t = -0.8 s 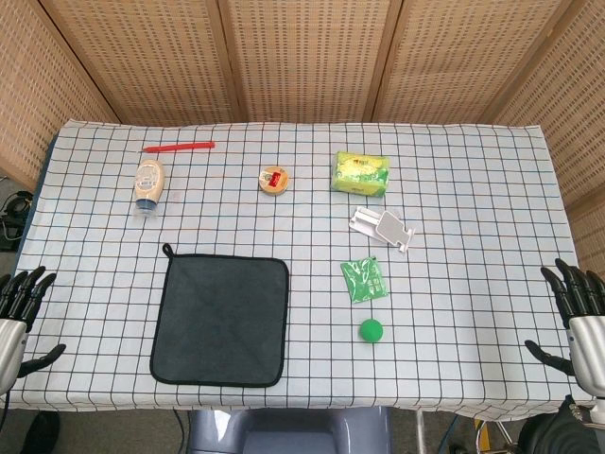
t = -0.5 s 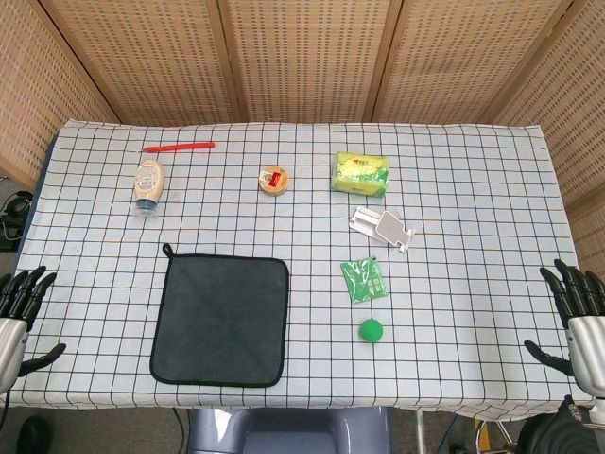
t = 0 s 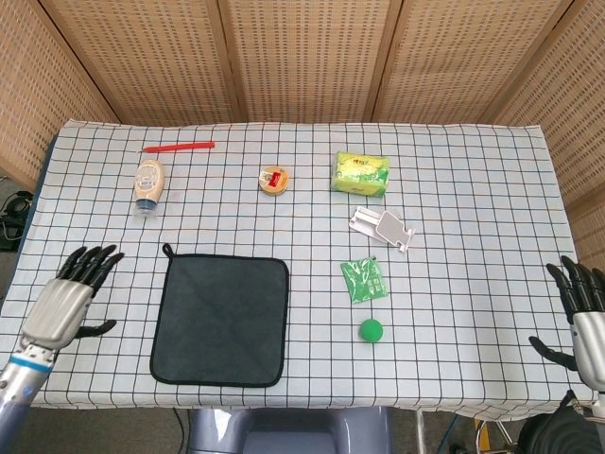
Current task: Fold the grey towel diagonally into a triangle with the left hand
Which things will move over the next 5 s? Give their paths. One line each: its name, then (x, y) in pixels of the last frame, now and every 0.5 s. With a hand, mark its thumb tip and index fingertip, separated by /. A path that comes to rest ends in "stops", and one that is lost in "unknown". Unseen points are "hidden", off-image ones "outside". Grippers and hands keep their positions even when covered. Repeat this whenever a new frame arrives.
grey and yellow towel: (221, 320) (221, 320) (221, 320) (221, 320) (221, 320) (221, 320) (221, 320) (220, 320) (218, 323) (213, 328) (207, 334)
left robot hand: (115, 323)/(124, 254) (214, 274)/(233, 250) (255, 269)/(270, 253) (272, 267)/(283, 257) (280, 266)/(289, 260) (282, 264)/(288, 260) (281, 262)/(286, 259) (273, 267)/(278, 264) (245, 293)/(250, 290) (211, 326)/(217, 323) (186, 352)/(192, 349)
right robot hand: (530, 339)/(547, 265) (547, 331)/(571, 257) (555, 326)/(580, 254) (560, 326)/(588, 254) (564, 325)/(595, 253) (567, 325)/(600, 253) (568, 324)/(602, 253) (565, 326)/(599, 253) (559, 328)/(591, 254) (555, 330)/(585, 256) (554, 331)/(583, 257)

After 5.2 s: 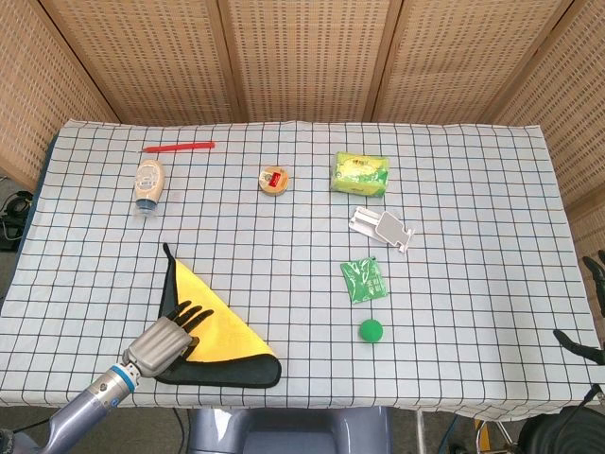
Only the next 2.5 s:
left robot hand: (179, 359)/(185, 357) (169, 369)/(176, 365) (164, 371)/(170, 367) (159, 374)/(165, 370) (156, 376)/(164, 370) (147, 390)/(191, 340)

